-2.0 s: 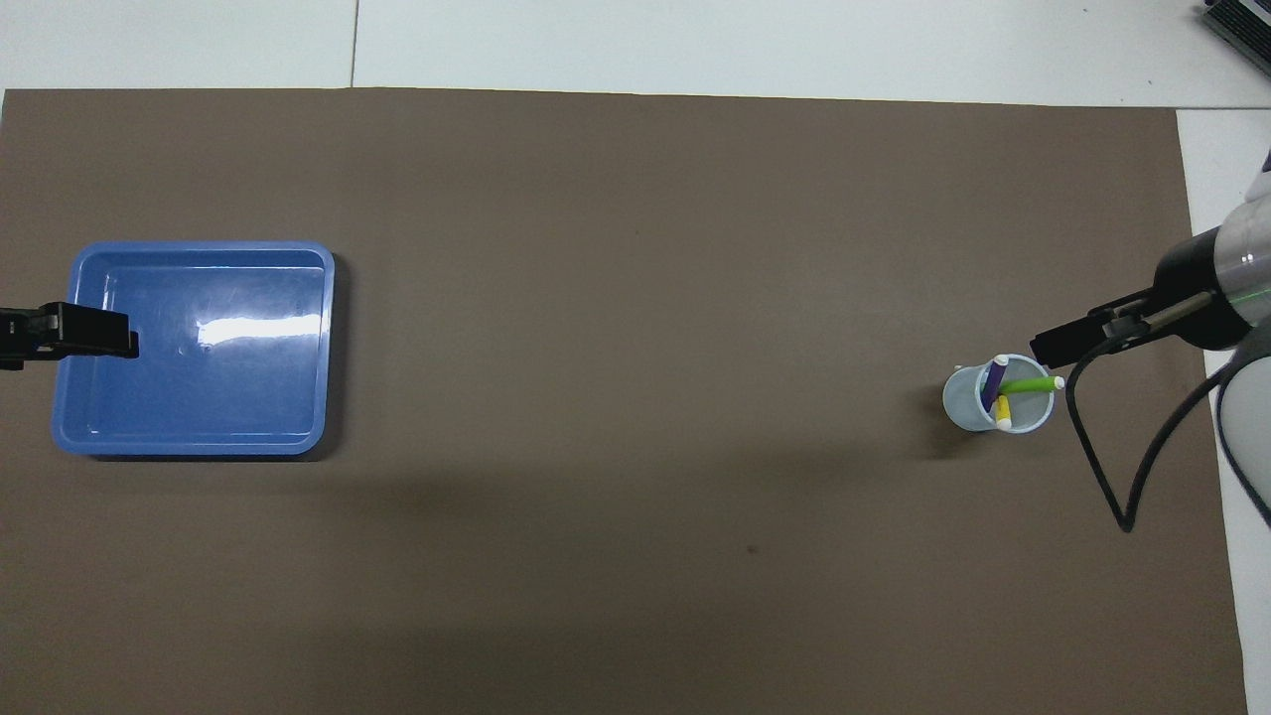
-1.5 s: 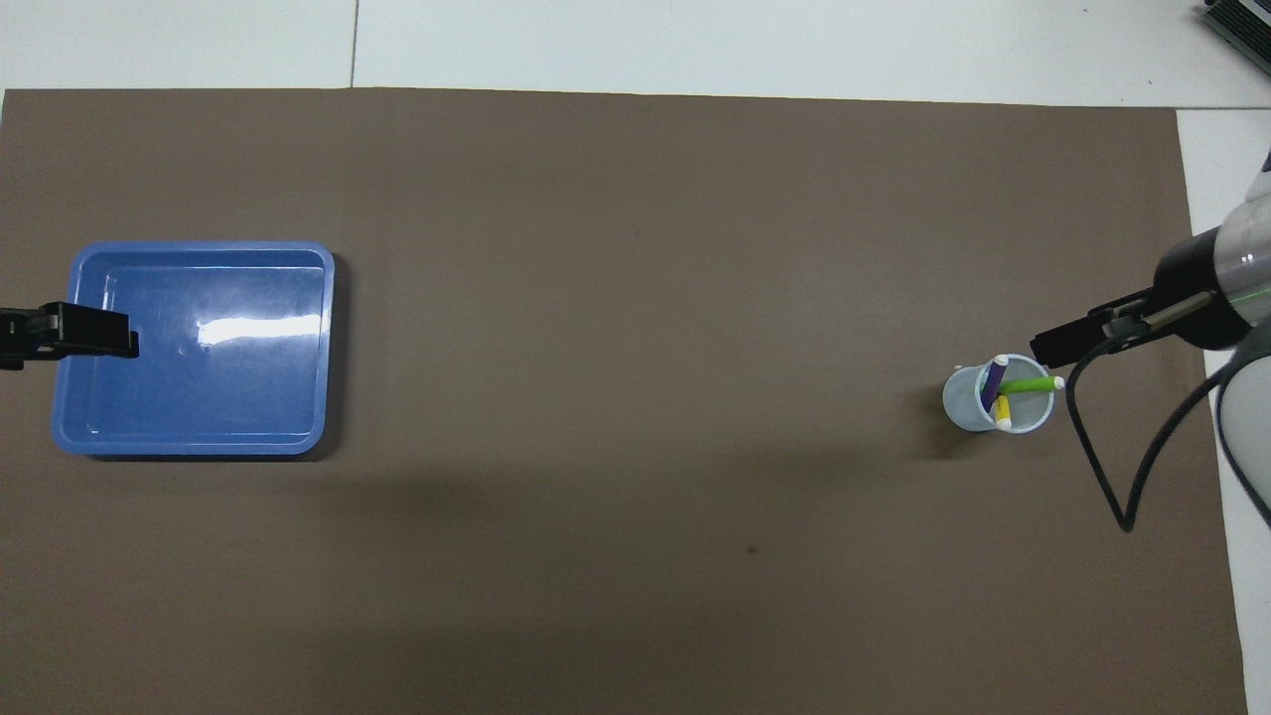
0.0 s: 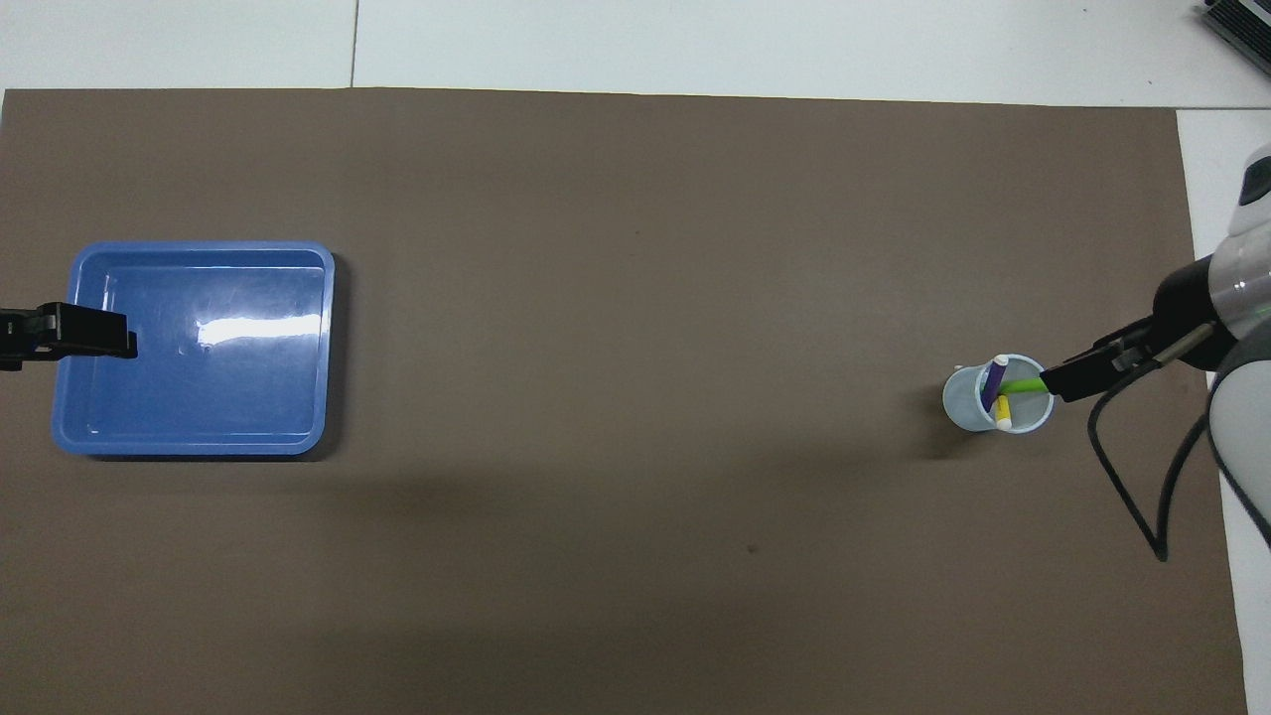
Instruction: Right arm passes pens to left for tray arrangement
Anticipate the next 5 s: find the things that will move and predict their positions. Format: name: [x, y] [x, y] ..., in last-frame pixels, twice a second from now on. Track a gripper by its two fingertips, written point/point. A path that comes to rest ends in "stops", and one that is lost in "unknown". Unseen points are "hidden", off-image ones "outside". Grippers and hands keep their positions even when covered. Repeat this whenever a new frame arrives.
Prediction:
purple pen: [993, 385] [993, 385] [993, 385] [993, 385] [991, 389] [992, 389] [1007, 392] [1031, 397] [1058, 410] [907, 432] [759, 410]
robot's left gripper: [121, 342]/[12, 355] [120, 343]/[11, 356] [122, 344]/[12, 357] [137, 353]/[31, 365] [211, 381]/[115, 401] [316, 422]/[232, 457] [343, 434]/[265, 477] [352, 439]/[281, 491] [373, 397]/[331, 476] [406, 365]/[404, 456] [450, 356]/[474, 449]
robot's right gripper: [1131, 338]/[1049, 382] [1084, 346]/[1013, 392] [1030, 340]/[974, 370] [1010, 352]/[968, 372] [1007, 362]/[966, 379] [1000, 365]/[972, 376] [997, 369]/[984, 374] [1031, 363]/[1019, 371] [1076, 381]/[1062, 391] [937, 398]/[920, 399] [769, 386]/[756, 377]

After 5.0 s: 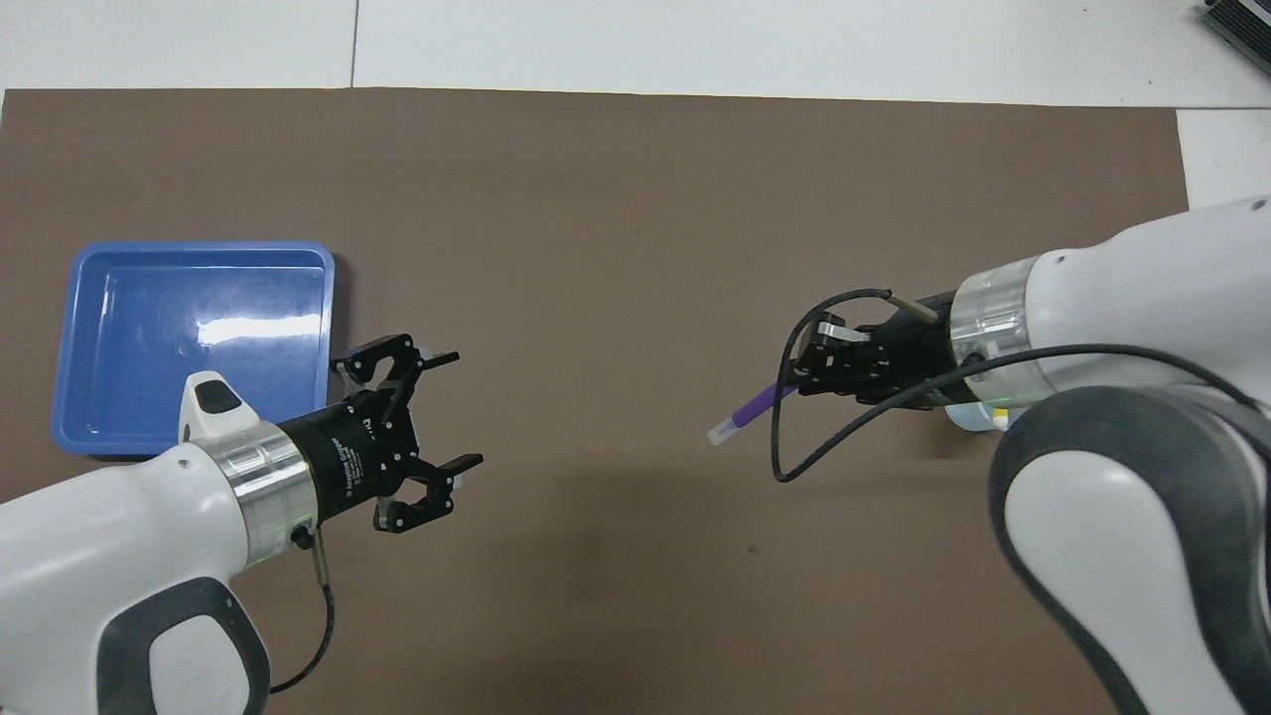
purple pen: [753, 409] [614, 396] [581, 397] [578, 397] [578, 397] [590, 401] [602, 403] [616, 432] [573, 456] [447, 488] [327, 495]
robot's left gripper: [453, 357]/[477, 450] [497, 374]/[533, 462] [545, 381]/[583, 464] [552, 367]/[591, 451] [571, 373]/[595, 426] [577, 385]/[584, 400] [579, 386]/[585, 401] [595, 410]/[599, 425] [551, 437]/[547, 451] [439, 467]/[427, 476] [288, 471]/[273, 474]
robot's right gripper: [764, 387]/[750, 378] [657, 387]/[646, 374] [625, 394]/[615, 380] [626, 394]/[615, 381] [626, 394]/[616, 380] [627, 398]/[617, 385] [630, 403]/[614, 378] [723, 448]/[657, 395] [897, 433]/[816, 436] [1039, 394]/[972, 445] [1063, 377]/[1035, 455]

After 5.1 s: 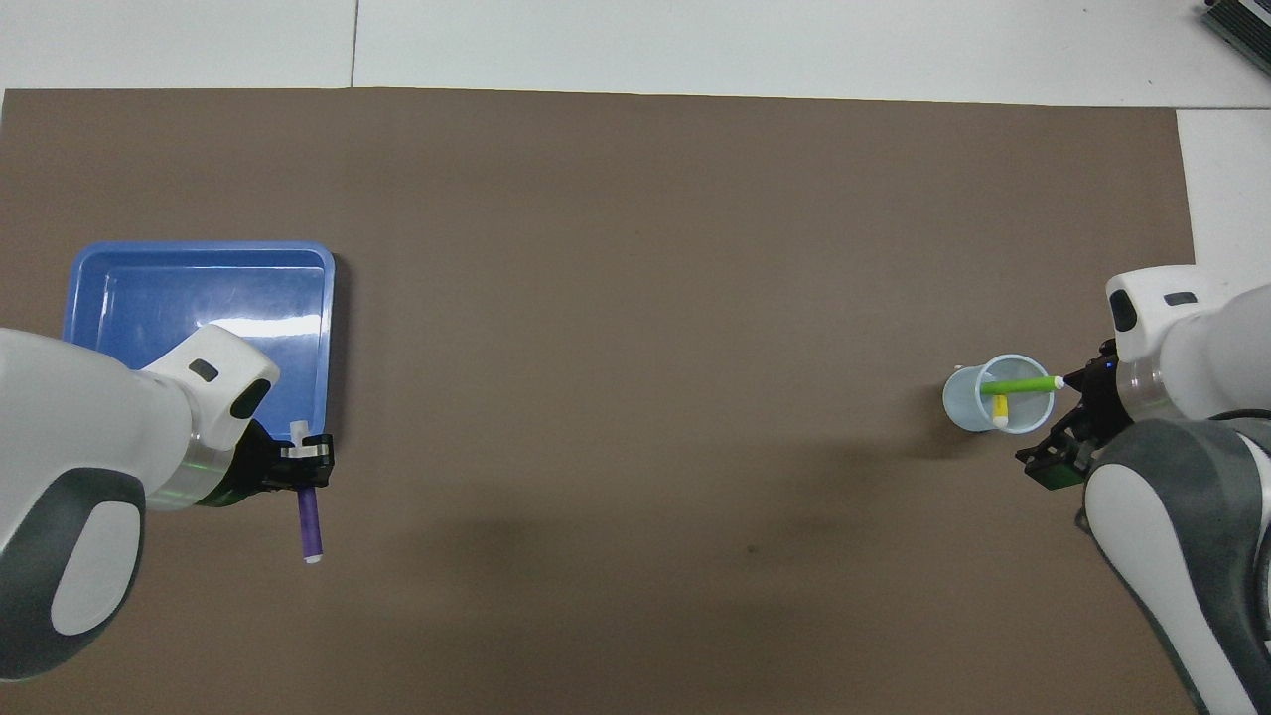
purple pen: [306, 495] [201, 466] [225, 424] [239, 404] [254, 385] [266, 372] [278, 369] stops
green pen: [1021, 387] [1021, 387] [1021, 387] [1021, 387] [1021, 387] [1021, 391] [1025, 396] [1052, 397] [1016, 405] [883, 420] [745, 422]
robot's left gripper: [265, 470]/[249, 471] [214, 454]/[198, 455] [233, 410]/[219, 411] [248, 390]/[234, 391] [265, 369]/[252, 370] [275, 355]/[262, 356] [282, 355]/[268, 356] [308, 351]/[243, 358] [310, 343]/[239, 350] [316, 338]/[239, 353] [353, 326]/[285, 373]
robot's right gripper: [1062, 373]/[1043, 453] [1052, 347]/[1064, 428] [1042, 356]/[1055, 421] [1040, 360]/[1049, 414] [1037, 368]/[1044, 408] [1041, 381]/[1043, 395] [1047, 393]/[1048, 408] [1086, 384]/[1087, 400] [1093, 396]/[1091, 413] [926, 428]/[915, 439] [783, 438]/[770, 446]

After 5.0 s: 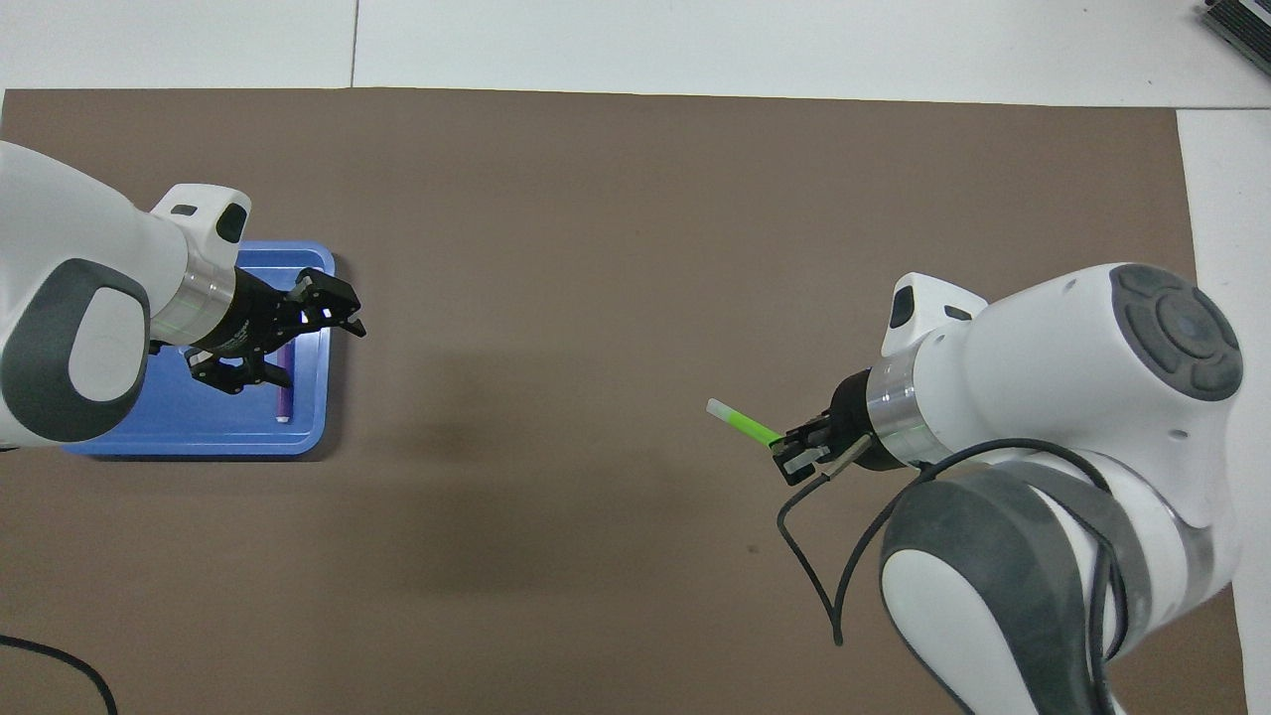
green pen: [751, 427] [672, 398] [569, 395] [553, 406] [559, 406] [562, 405] [563, 413] [566, 427] [561, 425] [489, 432] [341, 447]
robot's left gripper: [348, 328]/[278, 370] [411, 306]/[367, 381] [457, 268]/[443, 356] [515, 287]/[507, 374] [555, 340]/[540, 424] [560, 366]/[549, 433] [566, 387]/[560, 424] [564, 410]/[560, 429] [554, 409]/[550, 425] [487, 414]/[479, 429] [355, 428]/[342, 437]
robot's right gripper: [789, 442]/[776, 451] [703, 414]/[690, 422] [600, 422]/[586, 429] [586, 434]/[572, 441] [597, 433]/[583, 441] [597, 433]/[583, 441] [596, 435]/[582, 442] [596, 437]/[582, 445] [631, 421]/[576, 451] [766, 400]/[698, 441] [911, 366]/[855, 425]

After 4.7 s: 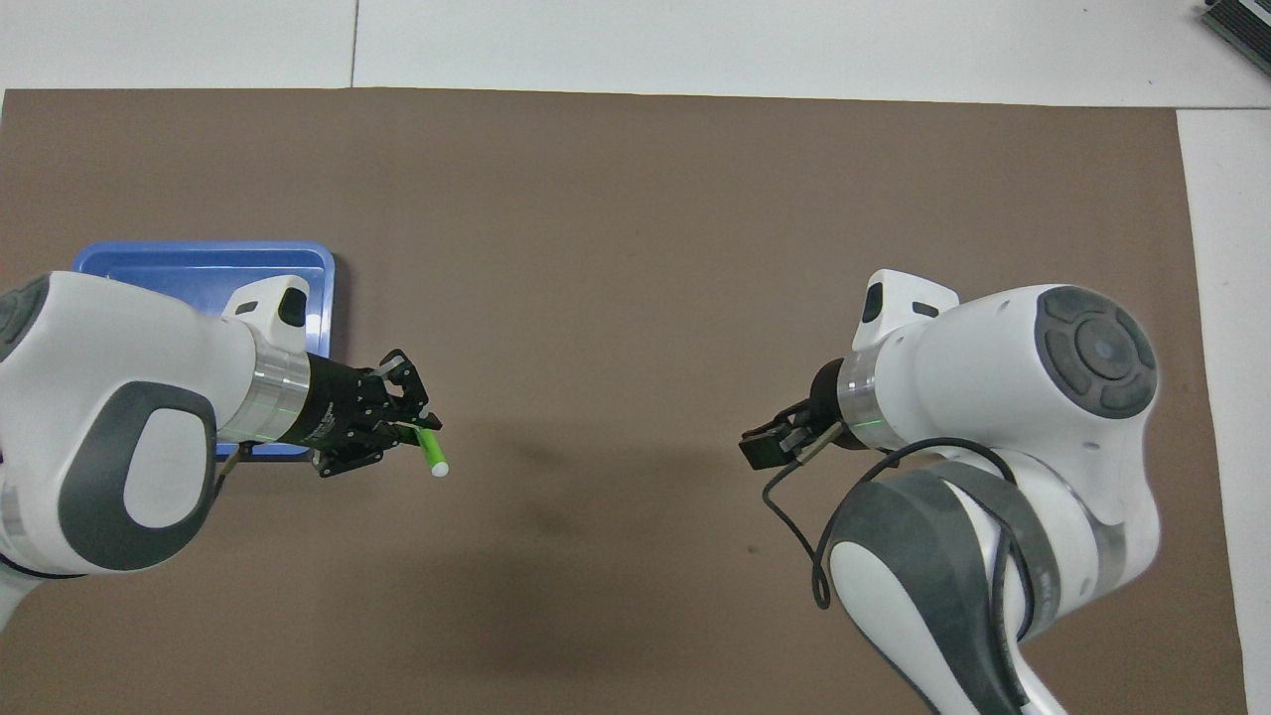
green pen: [427, 441] [261, 452] [177, 437] [179, 416] [197, 395] [208, 375] [215, 364] [225, 362] stops
robot's left gripper: [425, 419]/[414, 432] [284, 433]/[270, 438] [180, 431]/[163, 433] [190, 400]/[174, 402] [212, 385]/[198, 386] [215, 363]/[201, 364] [223, 353]/[209, 354] [230, 354]/[216, 355] [256, 353]/[202, 355] [270, 334]/[199, 342] [285, 324]/[213, 341]
robot's right gripper: [843, 388]/[777, 436] [954, 362]/[914, 430] [982, 385]/[965, 447] [977, 363]/[997, 427] [952, 359]/[987, 407] [960, 369]/[989, 409] [974, 378]/[993, 404] [979, 382]/[993, 403] [980, 383]/[993, 404] [980, 384]/[993, 405] [991, 398]/[997, 412]

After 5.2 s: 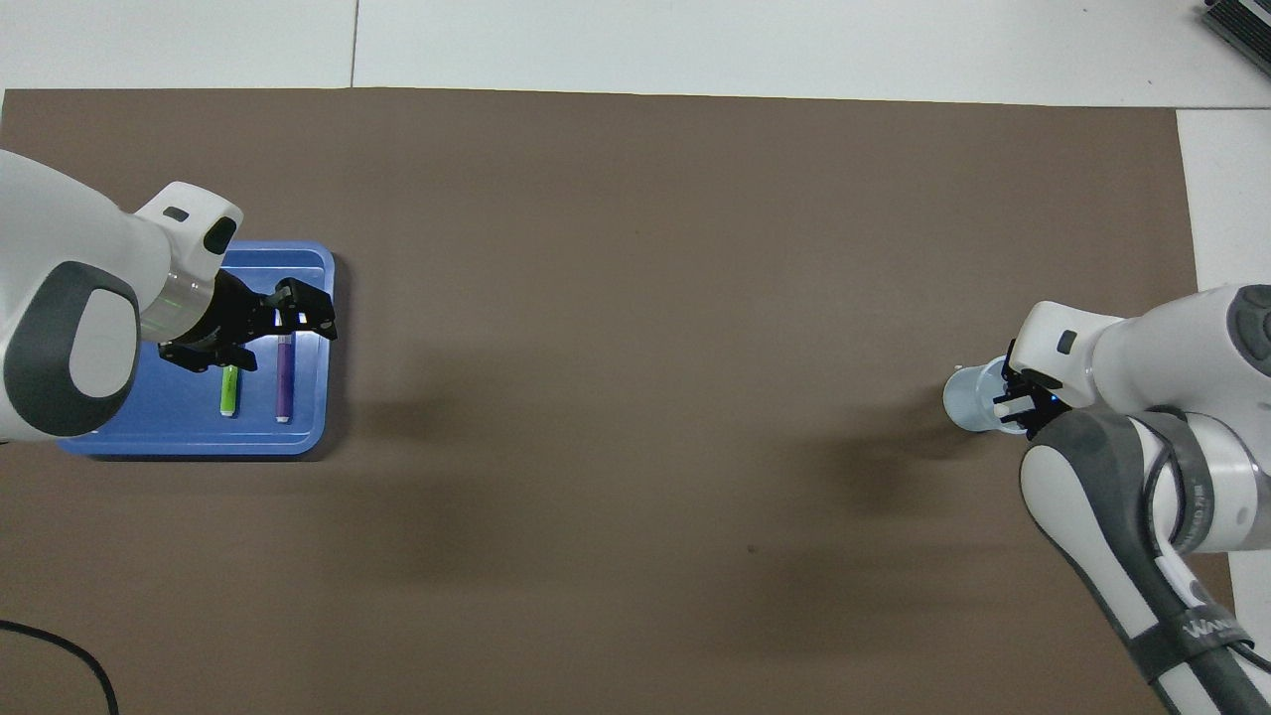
yellow pen: [1007, 407] [1026, 407] [1047, 389] [1038, 371] [969, 386] [868, 409] [751, 336] [703, 302] [612, 303] [572, 322] [558, 344]
robot's left gripper: [315, 325]/[242, 352] [367, 326]/[303, 374] [402, 349]/[352, 417] [414, 365]/[377, 445] [420, 369]/[388, 453] [426, 347]/[412, 438] [473, 344]/[475, 439] [512, 347]/[523, 444] [528, 324]/[548, 420] [533, 306]/[561, 401] [560, 306]/[585, 390]
robot's right gripper: [1000, 402]/[1006, 415] [1031, 394]/[1034, 409] [1059, 379]/[1060, 395] [1071, 348]/[1070, 365] [1004, 380]/[997, 394] [873, 393]/[860, 396] [794, 343]/[786, 333] [708, 306]/[706, 291] [640, 337]/[638, 322] [617, 348]/[615, 333] [589, 370]/[586, 355]

